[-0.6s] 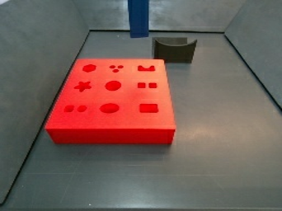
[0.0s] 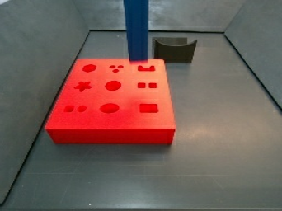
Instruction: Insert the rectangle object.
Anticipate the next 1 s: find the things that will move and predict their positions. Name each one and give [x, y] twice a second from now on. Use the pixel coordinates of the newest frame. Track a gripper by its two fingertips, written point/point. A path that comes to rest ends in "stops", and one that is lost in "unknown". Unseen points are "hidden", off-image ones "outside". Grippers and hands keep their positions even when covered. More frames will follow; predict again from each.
blue rectangular block: [137, 12] [138, 42] [147, 63]
robot gripper: outside [119, 31]/[155, 30] [132, 51]/[164, 50]

